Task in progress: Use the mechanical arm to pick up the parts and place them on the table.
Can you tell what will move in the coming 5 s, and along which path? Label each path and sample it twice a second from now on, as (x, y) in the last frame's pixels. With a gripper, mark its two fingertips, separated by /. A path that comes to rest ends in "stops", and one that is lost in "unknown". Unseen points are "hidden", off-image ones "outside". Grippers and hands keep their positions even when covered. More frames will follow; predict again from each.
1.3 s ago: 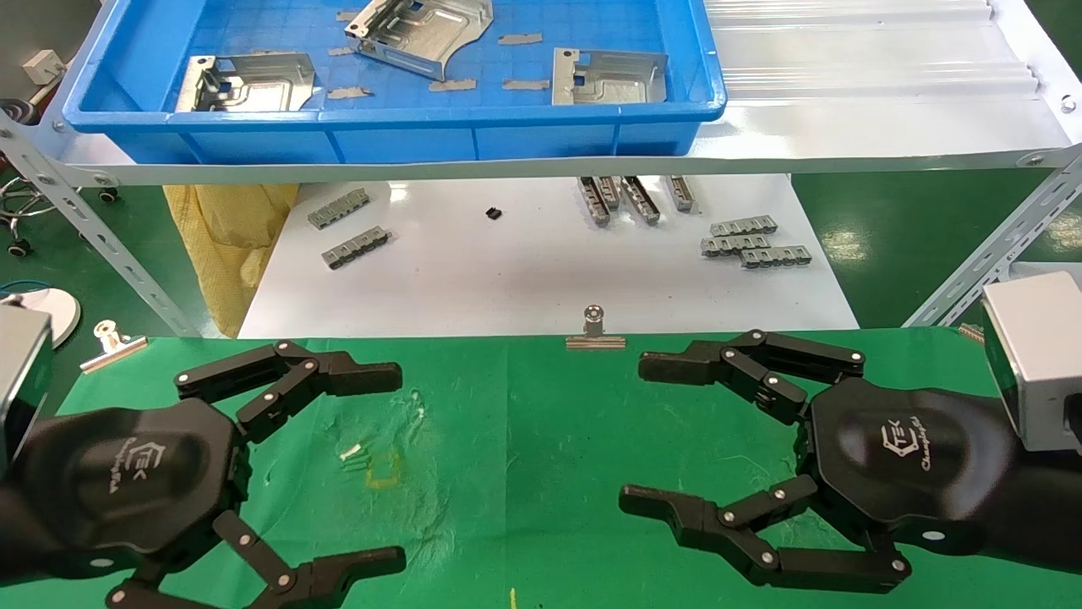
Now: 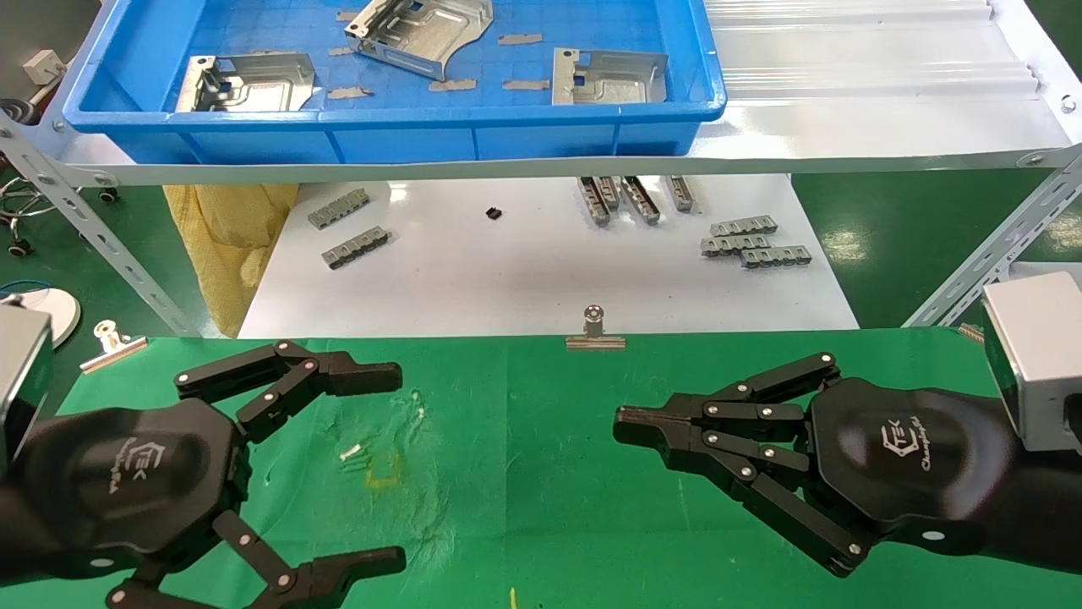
robot's left gripper: (396, 534)/(393, 387) (396, 534)/(393, 387) (396, 529)/(393, 384) (416, 292)/(388, 181) (429, 3)/outside outside (410, 2)/outside outside outside outside (458, 59)/(452, 45)
robot's right gripper: (615, 427)/(616, 418) (615, 426)/(616, 418) (615, 426)/(616, 418) (615, 432)/(617, 412) (619, 462)/(625, 387) (633, 501)/(643, 361) (643, 518)/(653, 351) stops

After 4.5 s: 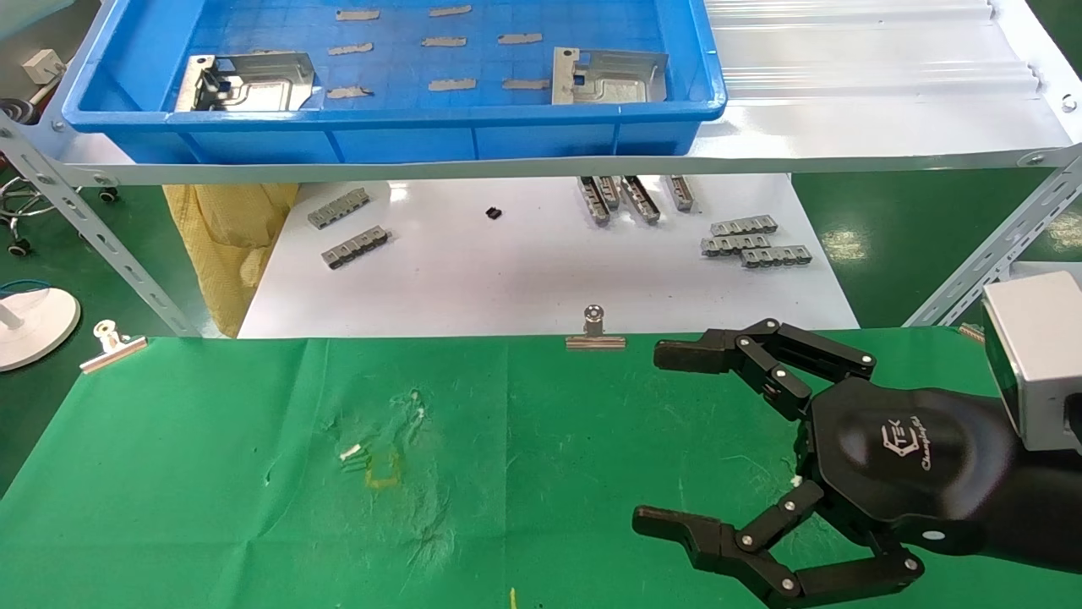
robot's left gripper: outside (458, 59)/(452, 45) (416, 332)/(416, 320) (398, 407)/(399, 396) (403, 397)/(403, 377) (402, 377)/(393, 333) (397, 377)/(380, 308) (393, 372)/(371, 292) (391, 393)/(371, 300) (394, 476)/(384, 351) unknown

